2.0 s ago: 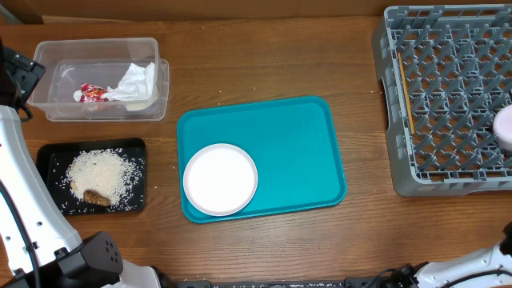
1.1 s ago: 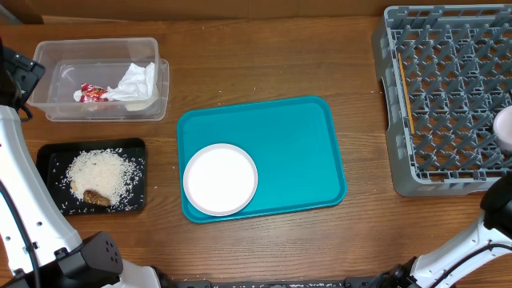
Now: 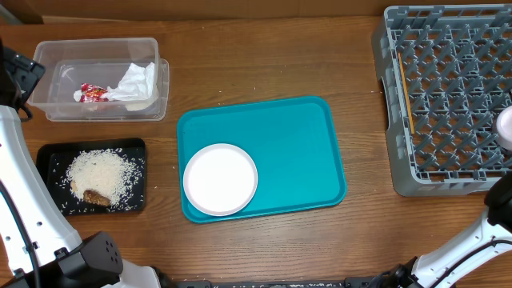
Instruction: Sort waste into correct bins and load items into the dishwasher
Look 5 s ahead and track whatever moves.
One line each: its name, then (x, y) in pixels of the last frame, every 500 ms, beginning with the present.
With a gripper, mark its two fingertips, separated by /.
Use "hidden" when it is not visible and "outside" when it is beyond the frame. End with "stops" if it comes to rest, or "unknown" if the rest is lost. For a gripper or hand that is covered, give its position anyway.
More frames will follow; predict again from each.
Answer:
white plate: (220, 179) (220, 179) (220, 179) (220, 179) (220, 179) (220, 179) (220, 179) (220, 179) (220, 179) (236, 160) (313, 75)
robot's right gripper: outside outside outside outside outside (429, 64)/(451, 95) (283, 107)/(320, 106) (237, 164)/(262, 159) (245, 174)/(264, 172) (264, 169)/(264, 169) (376, 57)/(376, 57)

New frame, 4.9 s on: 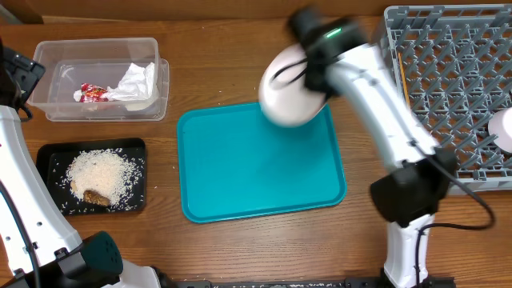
white plate: (293, 86) (396, 34) (431, 20) (414, 40) (416, 41) (414, 36) (411, 33) stops
robot's right gripper: (341, 82)/(341, 82) (486, 24)/(486, 24) (475, 34)/(476, 34) (450, 46)/(451, 46) (433, 36)/(461, 45) (510, 22)/(510, 22) (452, 39)/(452, 39) (428, 47)/(428, 47) (485, 69)/(486, 70) (378, 129)/(378, 129) (312, 172)/(352, 176)

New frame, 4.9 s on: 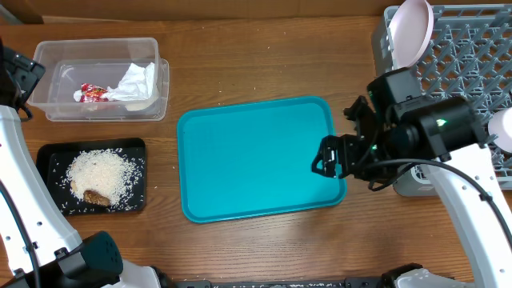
robot's left gripper: outside/(21, 77) outside/(21, 77) outside/(21, 77) outside/(21, 77) outside/(21, 77) outside/(21, 77) outside/(21, 77) outside/(22, 77) outside/(21, 77) (5, 140)/(38, 96) (47, 151)/(85, 113)
robot's right gripper: (313, 170)/(353, 174) (314, 173)/(354, 172) (314, 165)/(349, 149) (337, 173)/(372, 157) (353, 168)/(393, 154) (366, 162)/(407, 156) stops

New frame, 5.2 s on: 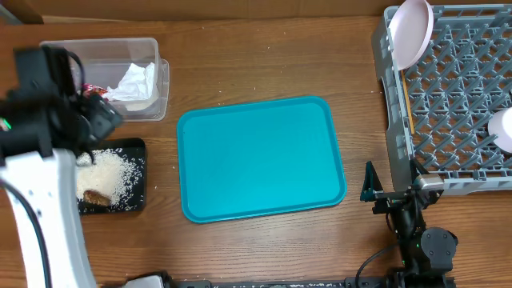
robot's left gripper: (66, 157)/(105, 121) (106, 209)/(140, 177) (142, 171)/(177, 156) (151, 176)/(188, 171) (146, 168)/(185, 167) (148, 169)/(190, 170) (146, 168)/(189, 171) (138, 169)/(182, 170) stops

